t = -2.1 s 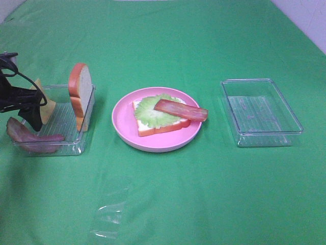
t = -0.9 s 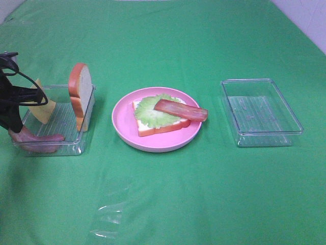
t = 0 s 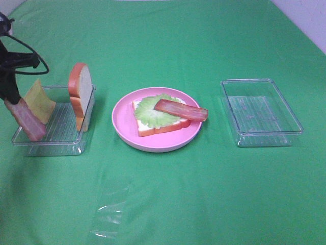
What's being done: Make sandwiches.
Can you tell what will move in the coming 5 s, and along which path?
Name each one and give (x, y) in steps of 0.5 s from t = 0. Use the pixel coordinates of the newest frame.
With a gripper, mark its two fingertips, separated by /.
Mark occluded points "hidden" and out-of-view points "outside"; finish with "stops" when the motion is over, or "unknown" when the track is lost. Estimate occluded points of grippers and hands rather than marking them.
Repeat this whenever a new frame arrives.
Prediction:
pale pink bacon strip: (26, 119) (32, 59) (73, 25) (122, 18) (175, 34) (199, 80) (181, 108) (164, 113) (159, 115) stops
black robot gripper: (12, 104)/(17, 103) (24, 46)/(29, 45) (43, 11)/(48, 10) outside (181, 30)/(187, 29) (186, 71)/(191, 70) (161, 100)/(166, 100) (143, 106)/(147, 106) (125, 99)/(158, 100) outside outside

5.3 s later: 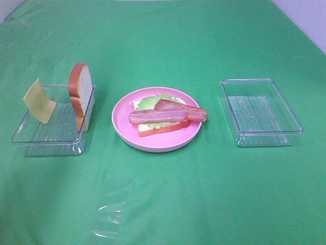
yellow cheese slice: (39, 102) (39, 102) (39, 102) (39, 102) (39, 102) (39, 102) (40, 102) (42, 98) (47, 49) (103, 20) (157, 71)
black robot gripper: outside outside (0, 84)/(43, 81) (7, 99)/(52, 97) (9, 103)/(49, 101) (17, 102)/(42, 101) (28, 100)/(37, 100) (34, 94)/(39, 94) (38, 46)/(43, 45) (93, 12)/(98, 11) (150, 64)/(155, 64)

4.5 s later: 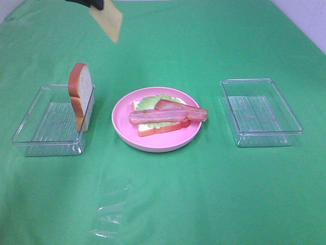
yellow cheese slice: (107, 18) (161, 75) (170, 101) (160, 110) stops
white bread slice: (81, 97) (81, 97) (81, 97) (81, 97) (81, 97) (81, 97) (81, 97) (81, 97) (81, 97) (81, 93) (77, 60)
black robot gripper: (96, 10)/(101, 9) (154, 68)/(159, 68) (159, 95)/(172, 95) (141, 86)/(168, 86) (124, 41)/(170, 42) (80, 28)/(128, 29) (59, 68)/(107, 70) (57, 92)/(105, 92) (67, 94)/(95, 94) (74, 89)/(87, 91) (68, 55)/(82, 56)

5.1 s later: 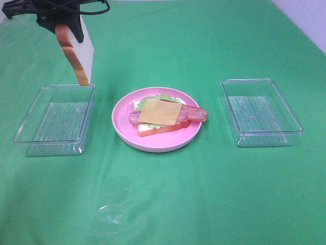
white bread slice: (75, 48) (136, 57) (150, 74) (160, 92) (163, 97) (157, 102) (154, 104) (153, 106) stops
black robot gripper: (66, 42)/(81, 42) (123, 53)/(138, 50) (138, 72)/(151, 67) (149, 90)/(161, 85) (151, 95)/(164, 90) (133, 108)/(165, 91) (102, 79)/(142, 66) (69, 40)/(113, 35) (15, 23)/(56, 23) outside outside

